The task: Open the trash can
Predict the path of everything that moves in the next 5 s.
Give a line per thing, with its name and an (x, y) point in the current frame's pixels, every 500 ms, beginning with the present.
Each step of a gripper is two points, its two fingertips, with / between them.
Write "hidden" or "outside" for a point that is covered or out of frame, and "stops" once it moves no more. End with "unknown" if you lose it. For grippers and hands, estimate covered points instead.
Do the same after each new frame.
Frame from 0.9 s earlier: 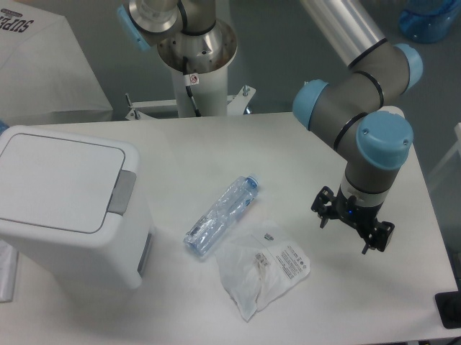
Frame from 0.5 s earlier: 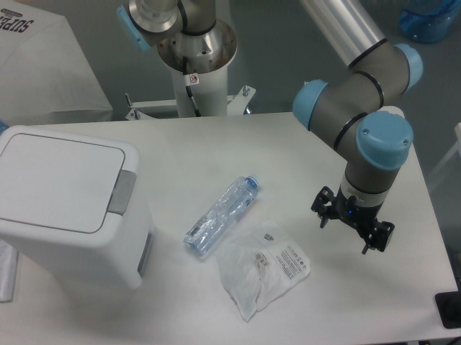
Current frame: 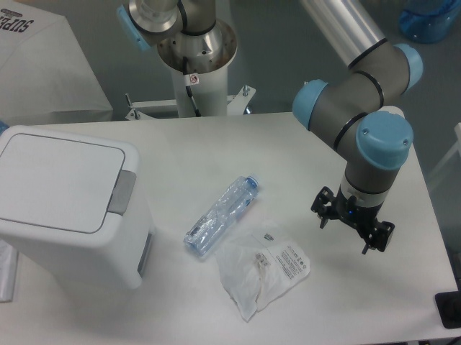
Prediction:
white trash can lid: (58, 183) (58, 183) (58, 183) (58, 183) (58, 183) (58, 183) (58, 183) (52, 179) (7, 147) (7, 151) (7, 151)
gripper: (378, 253)/(338, 230) (367, 258)/(325, 238) (348, 258)/(305, 239) (339, 261)/(293, 247) (311, 252)/(260, 233) (223, 237)/(172, 212) (193, 237)/(144, 211) (190, 234)/(143, 209) (189, 234)/(142, 208) (224, 237)/(172, 210) (315, 245)/(265, 223)

